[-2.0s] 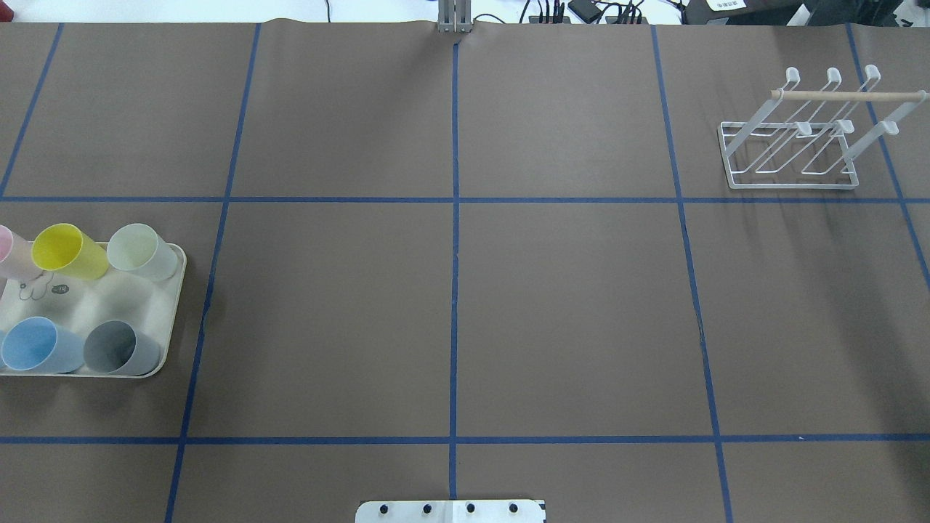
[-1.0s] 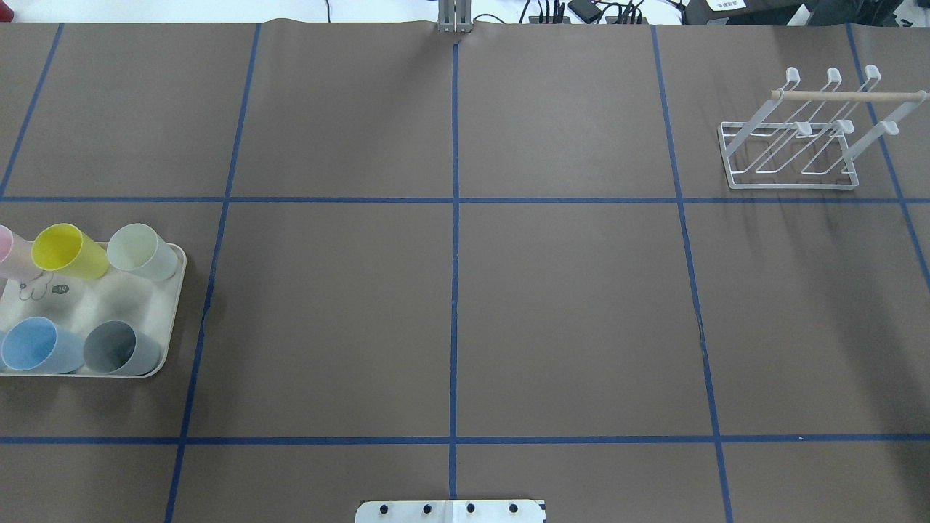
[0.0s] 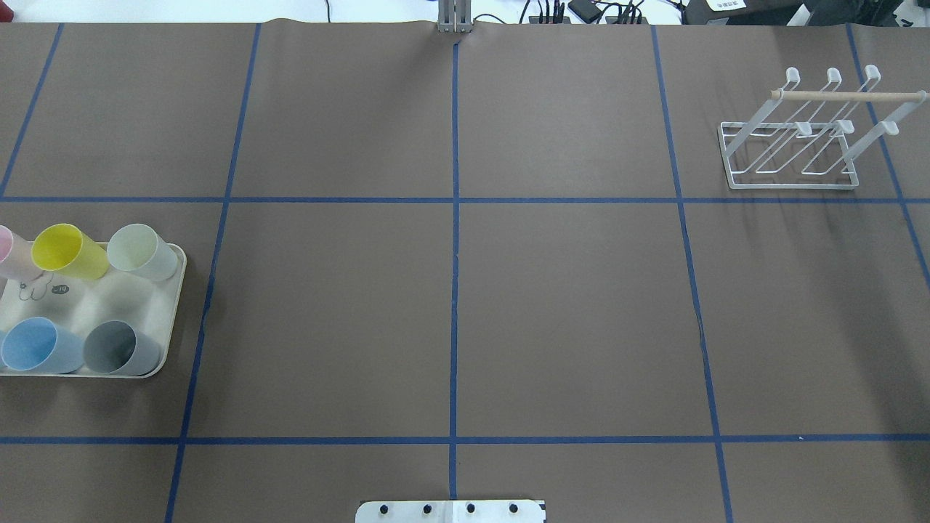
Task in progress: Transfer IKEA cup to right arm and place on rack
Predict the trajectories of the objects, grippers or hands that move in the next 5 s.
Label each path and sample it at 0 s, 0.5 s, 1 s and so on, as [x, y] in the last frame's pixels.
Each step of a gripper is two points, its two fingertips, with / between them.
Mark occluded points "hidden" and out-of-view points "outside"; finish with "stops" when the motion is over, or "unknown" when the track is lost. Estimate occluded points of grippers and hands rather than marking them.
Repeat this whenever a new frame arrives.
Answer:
pink plastic cup: [10, 254] [10, 254] [10, 254] [10, 254] [10, 254] [10, 254] [10, 254] [10, 254] [11, 256] [4, 235] [0, 188]
robot's left gripper: outside outside outside outside outside outside outside outside/[3, 254] outside outside outside

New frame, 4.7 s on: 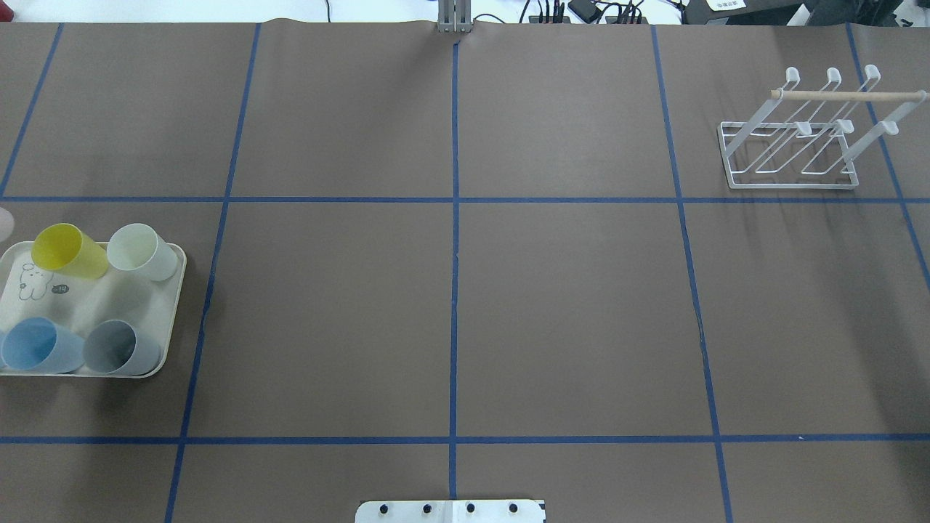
pink plastic cup: [0, 222] [0, 172] [42, 142] [175, 137] [336, 138] [417, 157] [445, 178] [462, 186] [471, 187] [475, 190] [478, 192]
robot's left gripper: outside outside outside [189, 135]/[189, 134] [358, 145]/[358, 144] [403, 175]/[403, 174] [434, 193]/[434, 192] [447, 201]/[447, 199] [456, 201]/[456, 200] [459, 206]/[459, 205] [462, 207]/[462, 206]
robot's right gripper: outside outside [913, 187]/outside [764, 142]/[802, 169] [614, 108]/[645, 160] [553, 114]/[564, 183] [531, 125]/[538, 196] [507, 141]/[514, 211] [488, 144]/[495, 215] [491, 135]/[495, 208] [491, 135]/[494, 209]

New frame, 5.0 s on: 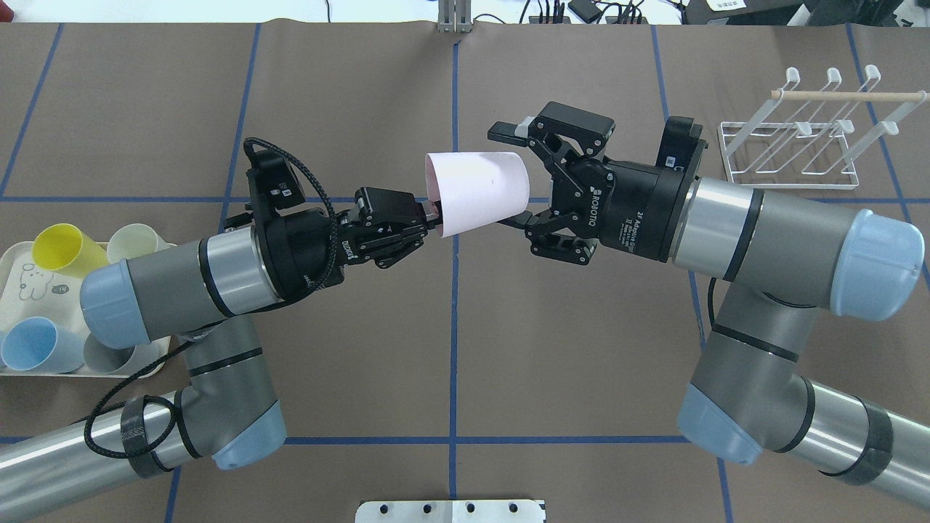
pink plastic cup: [478, 192] [475, 192] [470, 191] [471, 188] [487, 174] [529, 162] [597, 155] [668, 141] [761, 129] [837, 119] [845, 120]
robot's left gripper: [462, 207]/[462, 206] [461, 208]/[461, 206] [452, 222]/[452, 191] [443, 223]/[442, 184] [416, 204]/[412, 164] [366, 192]/[360, 158] [344, 188]/[348, 164] [331, 166]/[343, 145] [321, 149]/[346, 136] [312, 142]/[340, 128] [312, 142]/[342, 128]
robot's right gripper: [491, 134]/[494, 208] [483, 146]/[485, 202] [478, 147]/[480, 201] [476, 144]/[479, 197] [488, 133]/[491, 185] [533, 123]/[538, 169] [599, 122]/[614, 154] [665, 109]/[692, 129] [760, 113]/[795, 122] [825, 95]/[871, 95] [829, 100]/[878, 98]

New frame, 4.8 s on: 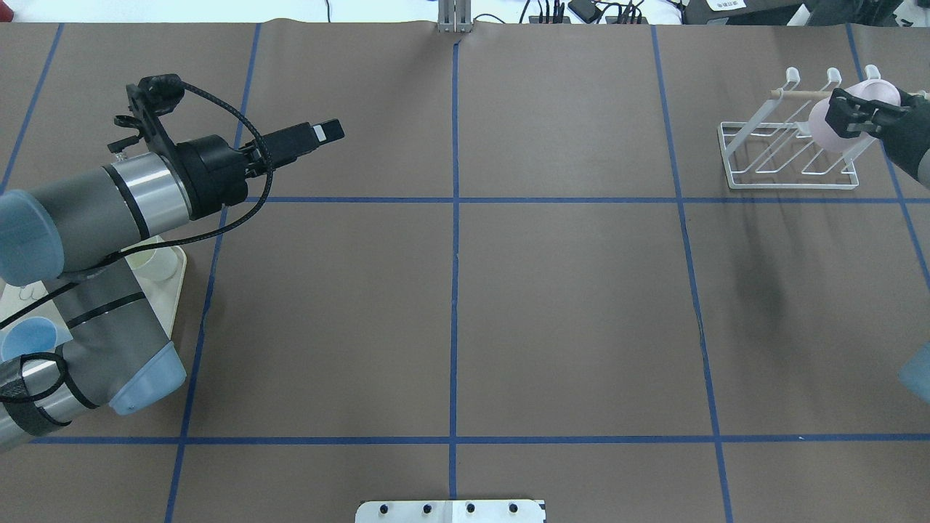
pink plastic cup: [853, 116] [832, 126] [823, 130] [818, 132] [811, 134] [812, 132] [814, 132] [816, 132] [810, 136] [800, 142] [794, 144]
robot's right gripper: [835, 95]/[884, 94] [815, 108]/[862, 105] [804, 112]/[850, 109] [801, 114]/[847, 111] [793, 115]/[839, 112] [794, 114]/[839, 111] [798, 111]/[843, 109] [800, 114]/[844, 111] [789, 116]/[833, 114] [782, 125]/[824, 123] [783, 128]/[825, 126]

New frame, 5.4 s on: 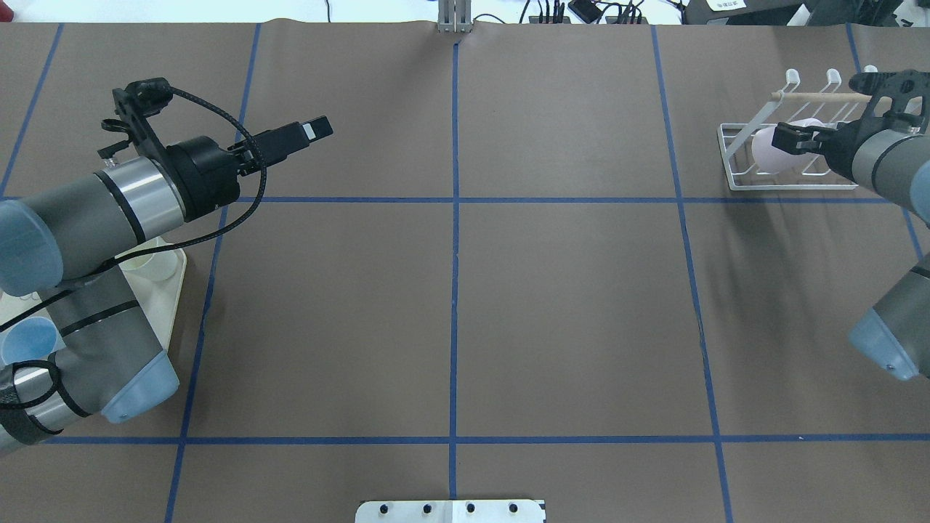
light blue plastic cup: [0, 347] [0, 347] hidden [0, 347] [0, 347] [0, 347] [0, 347] [0, 347] [0, 335] [0, 318] [20, 269]
robot's left gripper: [298, 137]/[329, 125] [277, 134]/[317, 138] [145, 129]/[190, 157] outside/[18, 200] outside outside outside outside outside outside outside
robot's right gripper: [781, 129]/[833, 128] [782, 130]/[840, 132] [781, 151]/[837, 152] [766, 198]/[817, 198] [771, 231]/[820, 231] stops

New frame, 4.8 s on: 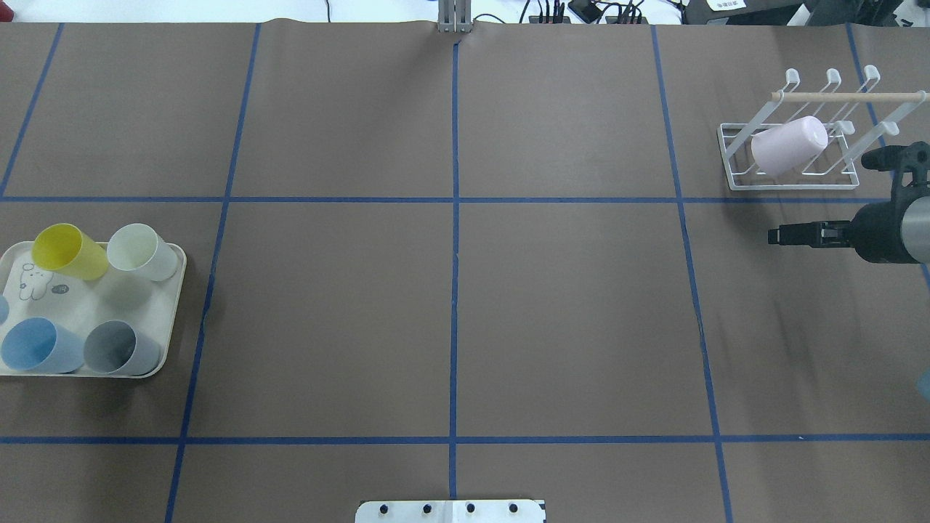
light blue plastic cup: [0, 308] [51, 207] [102, 106] [254, 84] [365, 101] [455, 124] [497, 144] [517, 139] [519, 137] stops
robot's left gripper: outside outside [32, 75]/[33, 75] [251, 94]/[252, 93] [398, 123]/[398, 122] [433, 143]/[434, 142] [478, 167]/[479, 166] [497, 162]/[498, 161] stops
robot's right gripper: [770, 237]/[819, 237] [759, 234]/[806, 235] [739, 214]/[782, 225] [708, 175]/[743, 204] [698, 136]/[711, 187] [701, 103]/[694, 170] [698, 85]/[682, 160] [667, 70]/[645, 150] [628, 78]/[608, 159] [617, 84]/[597, 164] [607, 93]/[589, 173]

